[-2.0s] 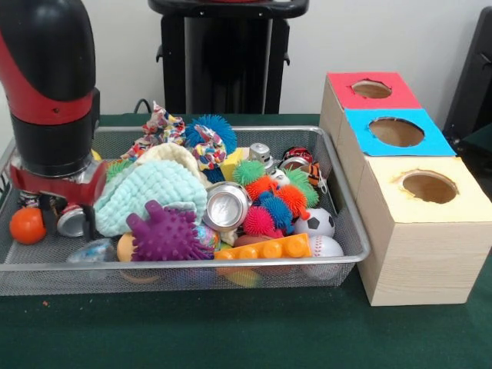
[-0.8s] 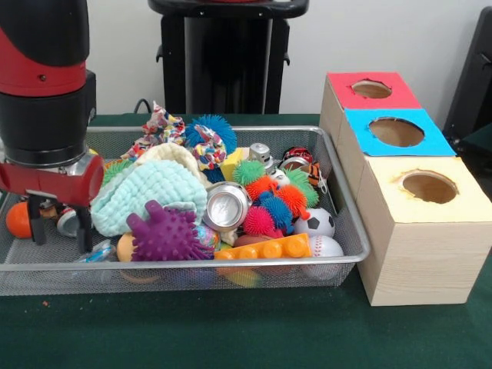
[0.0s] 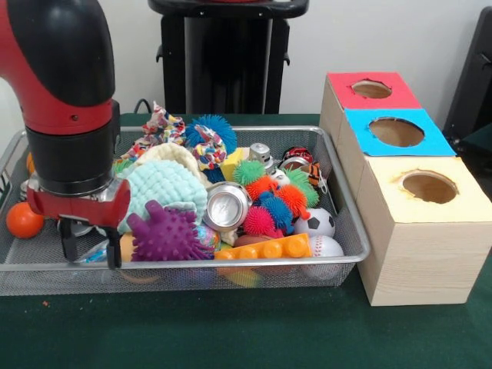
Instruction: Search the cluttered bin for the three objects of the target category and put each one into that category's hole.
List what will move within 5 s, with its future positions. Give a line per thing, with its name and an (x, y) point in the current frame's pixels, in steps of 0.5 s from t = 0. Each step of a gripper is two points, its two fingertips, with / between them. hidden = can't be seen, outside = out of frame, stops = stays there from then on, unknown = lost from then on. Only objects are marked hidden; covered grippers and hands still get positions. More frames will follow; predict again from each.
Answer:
crushed clear plastic bottle: (95, 260) (95, 260) (95, 260) (95, 260) (95, 260) (95, 260) (95, 260) (95, 260) (94, 261) (70, 260) (59, 261)
robot gripper: (71, 259)/(115, 267) (86, 262)/(129, 268) (98, 254)/(141, 260) (97, 242)/(140, 249) (86, 238)/(130, 245) (74, 249)/(118, 258) (72, 253)/(116, 262) (75, 248)/(118, 258) (87, 240)/(126, 248) (55, 265)/(97, 267) (42, 265)/(84, 270)

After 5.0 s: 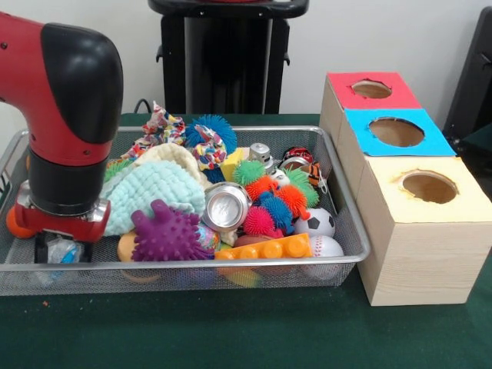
crushed clear plastic bottle: (58, 261) (60, 255) (58, 250) (51, 242) (49, 208) (63, 155) (123, 130) (262, 112) (351, 104) (371, 108) (389, 121)
robot gripper: (41, 266)/(84, 271) (54, 256)/(82, 261) (61, 248)/(78, 251) (56, 237)/(70, 239) (55, 199)/(70, 201) (66, 141)/(81, 145) (126, 115)/(144, 118) (270, 97)/(288, 100) (361, 89)/(379, 92) (380, 95)/(397, 99) (399, 112)/(415, 117)

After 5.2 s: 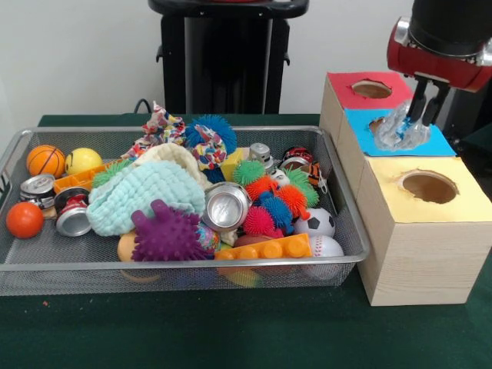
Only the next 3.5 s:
crushed clear plastic bottle: (401, 128) (398, 121) (395, 114) (405, 118) (408, 125) hidden hidden hidden
robot gripper: (411, 120)/(427, 125) (408, 114)/(423, 119) (404, 109)/(418, 113) (414, 113)/(428, 118) (411, 122)/(433, 130) (396, 123)/(435, 138) (388, 124)/(427, 139) (380, 129)/(421, 146)

